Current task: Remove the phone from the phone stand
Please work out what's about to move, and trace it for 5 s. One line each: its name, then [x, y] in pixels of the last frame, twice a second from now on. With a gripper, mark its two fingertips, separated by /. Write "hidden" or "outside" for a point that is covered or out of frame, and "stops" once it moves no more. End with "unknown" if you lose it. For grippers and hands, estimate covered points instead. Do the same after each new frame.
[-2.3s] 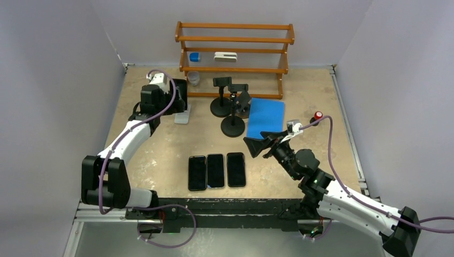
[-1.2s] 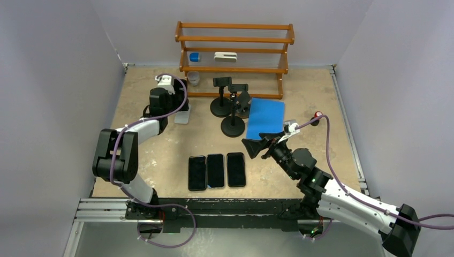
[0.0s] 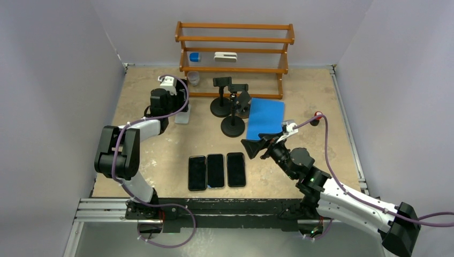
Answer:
black smartphone: [182, 95] [182, 95] [184, 94] [182, 95] [182, 96] [182, 97] [183, 99] [182, 107] [182, 109] [186, 115] [191, 122]
robot's left gripper: [174, 100]/[188, 101] [173, 100]/[189, 101] [173, 98]/[191, 99] [174, 98]/[188, 99] [174, 97]/[188, 98] [174, 100]/[189, 101] [174, 102]/[189, 103] [174, 103]/[190, 104] [175, 103]/[190, 104] [172, 103]/[188, 103] [181, 111]/[195, 112]

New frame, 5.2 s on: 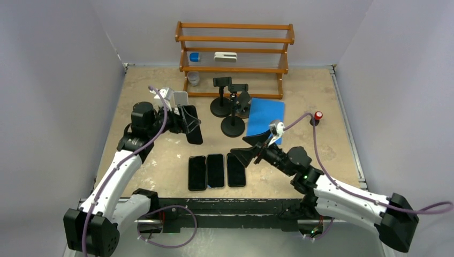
black smartphone: [192, 125] [196, 135] [196, 136] [196, 136] [210, 139] [232, 143] [253, 148] [258, 157] [258, 162] stops
robot's left gripper: [188, 119]/[200, 121] [194, 129]/[203, 131] [195, 130]/[204, 133] [196, 131]/[204, 133] [195, 130]/[203, 132] [188, 126]/[200, 127] [177, 121]/[193, 120] [176, 123]/[192, 122] [179, 125]/[194, 125] stops
robot's right gripper: [231, 149]/[242, 138] [207, 151]/[219, 138] [196, 146]/[209, 135] [192, 141]/[200, 135] [196, 138]/[197, 138] [214, 148]/[215, 147] [251, 151]/[252, 151] [255, 160]/[257, 160] [256, 165]/[257, 165] [255, 164]/[259, 166] [257, 164]/[265, 167]

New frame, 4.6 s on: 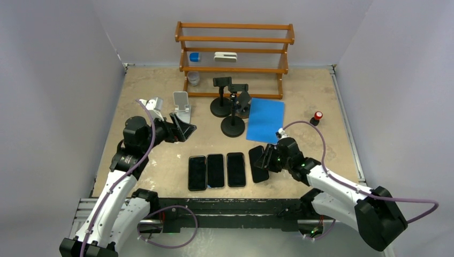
robot's left gripper: [181, 125]/[195, 126] [181, 126]/[195, 127] [181, 126]/[195, 127] [182, 125]/[195, 127] [181, 125]/[195, 127] [181, 126]/[195, 127] [181, 126]/[195, 127] [181, 126]/[195, 127] [179, 126]/[194, 128] [172, 128]/[188, 121] [168, 124]/[187, 113]
robot's right gripper: [255, 164]/[260, 165] [257, 163]/[266, 167] [258, 161]/[268, 166] [260, 159]/[270, 164] [262, 159]/[271, 165] [262, 158]/[272, 164] [260, 158]/[268, 163] [258, 159]/[267, 163] [261, 140]/[271, 144] [247, 125]/[260, 127] [247, 97]/[266, 106]

